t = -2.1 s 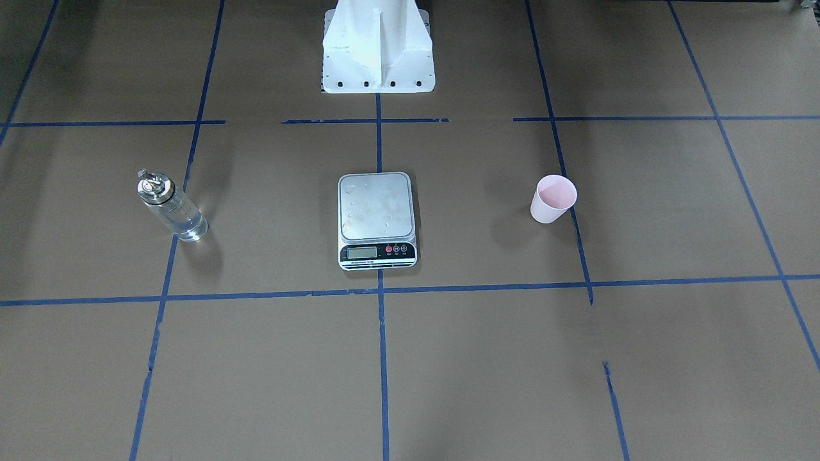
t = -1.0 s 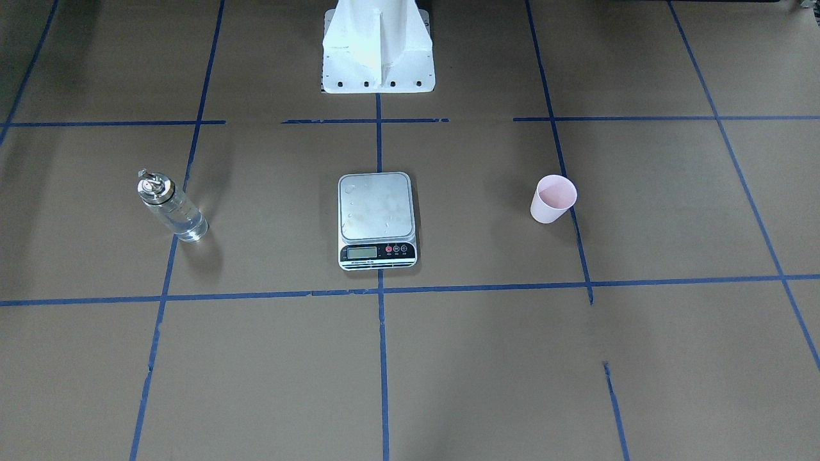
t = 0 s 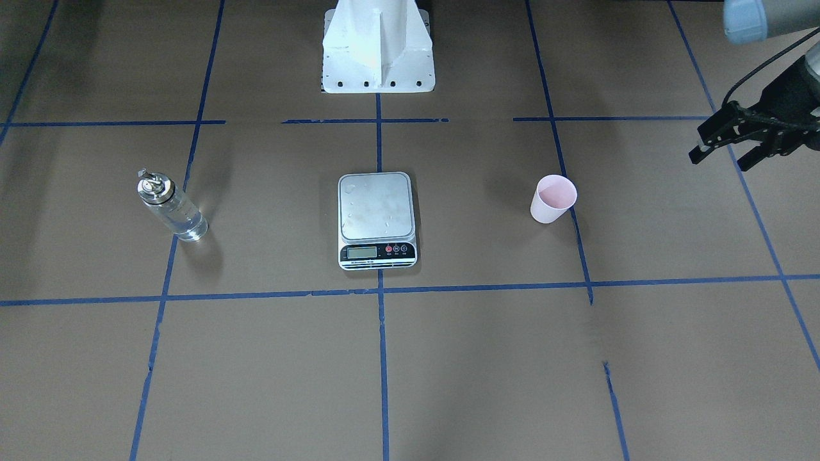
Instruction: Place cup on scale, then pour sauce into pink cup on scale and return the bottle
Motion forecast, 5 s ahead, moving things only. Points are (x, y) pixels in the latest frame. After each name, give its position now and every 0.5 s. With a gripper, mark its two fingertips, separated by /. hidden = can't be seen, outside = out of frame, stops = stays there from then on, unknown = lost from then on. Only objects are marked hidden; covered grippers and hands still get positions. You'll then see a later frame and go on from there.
pink cup: (553, 199) (553, 199) (553, 199) (553, 199) (553, 199) (553, 199) (548, 196) (522, 182) (496, 168) (445, 183) (393, 199)
robot's left gripper: (740, 167)/(694, 160) (662, 177)/(621, 180) (600, 176)/(562, 183) (591, 186)/(554, 194) (593, 192)/(556, 201) (587, 192)/(554, 200) (571, 199)/(564, 201) (561, 178)/(560, 178) (514, 164)/(512, 165) (434, 184)/(432, 185) (401, 193)/(399, 193)

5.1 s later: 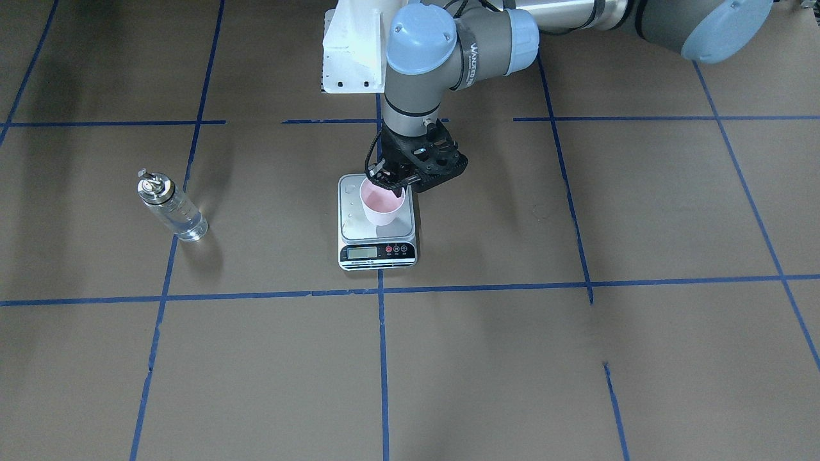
robot's left gripper: (399, 192)/(397, 193) (396, 187)/(395, 187) (402, 184)/(393, 188) (426, 168)/(385, 182) (477, 148)/(431, 155) (559, 157)/(505, 161) (618, 170)/(559, 170) (644, 172)/(582, 169) (677, 176)/(613, 170) (752, 183)/(683, 171) (808, 187)/(735, 172)
robot's right gripper: outside outside outside (18, 165)/outside (137, 142)/(84, 138) (207, 106)/(156, 104) (182, 117)/(133, 124) (173, 144)/(123, 154) (175, 164)/(126, 177) (184, 172)/(134, 184) (190, 180)/(140, 191)

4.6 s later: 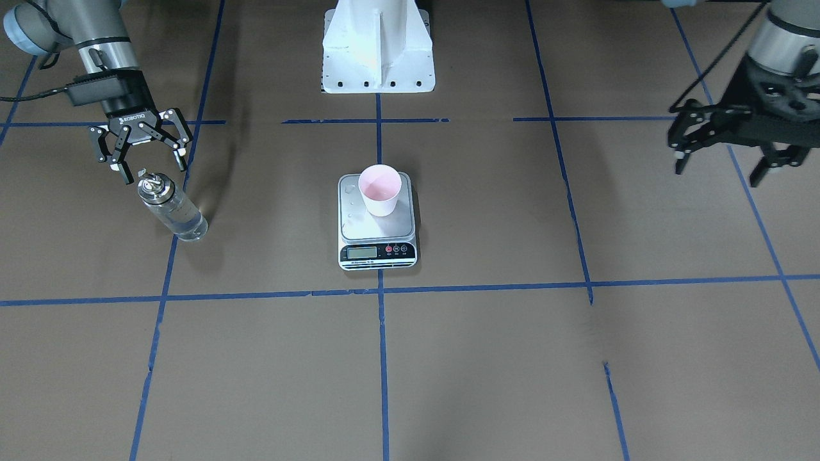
clear glass bottle with metal spout: (173, 207) (173, 207) (173, 207) (173, 207) (173, 207) (175, 208) (179, 208) (184, 208) (191, 200) (197, 193) (205, 186)
robot's left gripper: (762, 183)/(692, 171) (813, 188)/(740, 173) outside/(755, 175) outside/(756, 176) outside/(757, 177) outside/(759, 177) outside/(760, 176) outside/(760, 174) outside/(759, 171) outside/(759, 169) outside/(764, 169)
robot's right gripper: (185, 173)/(136, 184) (190, 181)/(140, 191) (203, 190)/(154, 201) (202, 199)/(152, 209) (203, 210)/(153, 220) (203, 218)/(153, 229) (208, 220)/(161, 231) (210, 223)/(176, 232) (218, 211)/(182, 222) (229, 198)/(189, 209) (231, 207)/(189, 215)

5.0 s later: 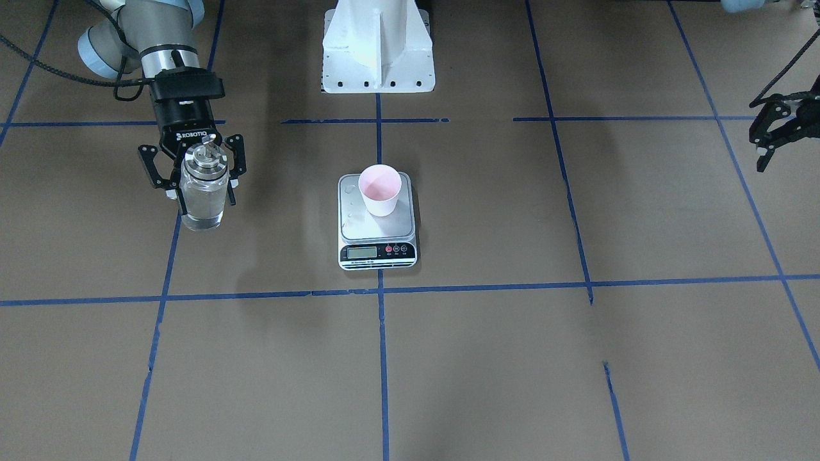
clear glass bottle with metal spout: (204, 186) (230, 185) (256, 184) (272, 184) (279, 187) (286, 190) (288, 192) (287, 192) (287, 190) (286, 186) (285, 183)
robot's left gripper: outside/(763, 169) outside outside outside outside outside outside stops
robot's right gripper: (231, 206)/(189, 215) (242, 216)/(201, 221) (263, 212)/(230, 210) (286, 205)/(259, 198) (282, 210)/(262, 199) (290, 213)/(275, 200) (287, 215)/(277, 200) (281, 218)/(274, 202) (281, 216)/(276, 199) (280, 211)/(276, 192) (276, 206)/(273, 185)

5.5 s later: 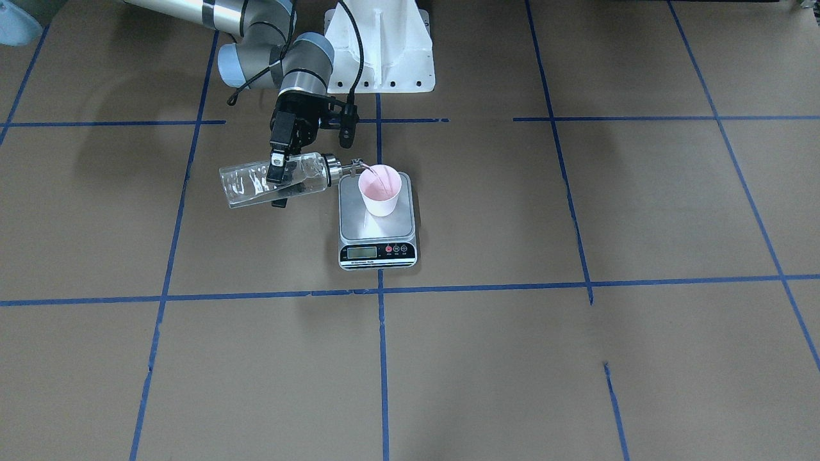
clear glass bottle with metal spout: (283, 179) (287, 177) (289, 178) (291, 179) (292, 180) (290, 178) (287, 175) (280, 175) (229, 202) (184, 220) (163, 226)
robot's right gripper: (279, 204)/(275, 182) (282, 203)/(278, 181) (284, 203)/(278, 181) (287, 205)/(279, 184) (291, 206)/(280, 188) (294, 206)/(278, 188) (304, 198)/(276, 185) (299, 199)/(262, 191) (248, 225)/(208, 224) (202, 245)/(161, 246) (184, 249)/(148, 250)

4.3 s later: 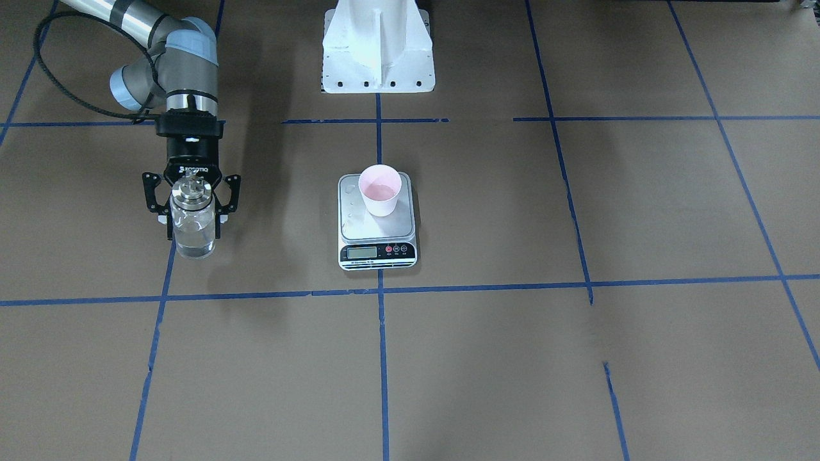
clear glass bottle with metal spout: (193, 218) (172, 224) (152, 229) (151, 232) stops
robot's right gripper: (216, 239)/(175, 240) (192, 248)/(152, 249) (174, 251)/(139, 251) (165, 259)/(131, 257) (167, 259)/(133, 257) (169, 259)/(135, 257) (171, 259)/(137, 257) (172, 258)/(138, 257) (174, 255)/(127, 253) (176, 247)/(124, 243) (167, 228)/(114, 225)

